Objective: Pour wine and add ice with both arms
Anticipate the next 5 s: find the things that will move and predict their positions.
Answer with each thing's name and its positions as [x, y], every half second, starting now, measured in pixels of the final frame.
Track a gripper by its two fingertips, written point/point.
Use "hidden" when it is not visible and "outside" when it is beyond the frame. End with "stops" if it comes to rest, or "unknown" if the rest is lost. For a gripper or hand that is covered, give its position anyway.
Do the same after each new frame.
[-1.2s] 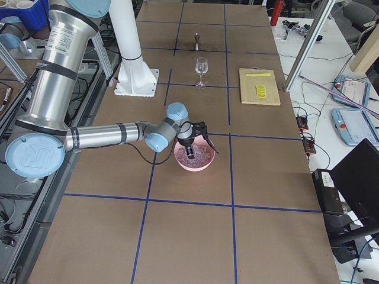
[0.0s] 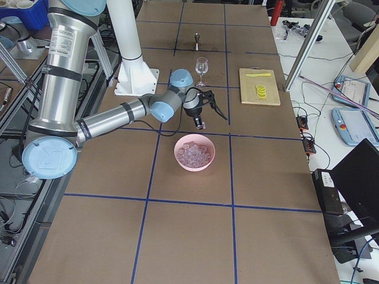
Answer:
clear ice cube: [201, 126] [203, 93] [204, 71] [201, 66] [199, 61] [199, 60] [200, 63] [201, 71] hidden [201, 71] [201, 71]
robot's right gripper: [200, 125]/[201, 129] [207, 88]/[208, 92] [203, 64]/[204, 67] [202, 58]/[202, 61] [199, 57]/[199, 60] [198, 56]/[199, 61] [202, 54]/[202, 63] [210, 70]/[213, 79] [212, 107]/[216, 118] [211, 149]/[212, 164] [194, 167]/[197, 185]

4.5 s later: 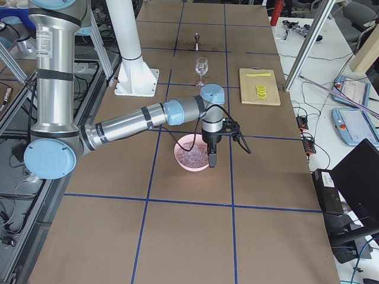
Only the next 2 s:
robot's right gripper: [211, 151]/[212, 166] [193, 168]/[195, 186] [178, 176]/[179, 195] [177, 182]/[177, 202] [177, 183]/[177, 202]

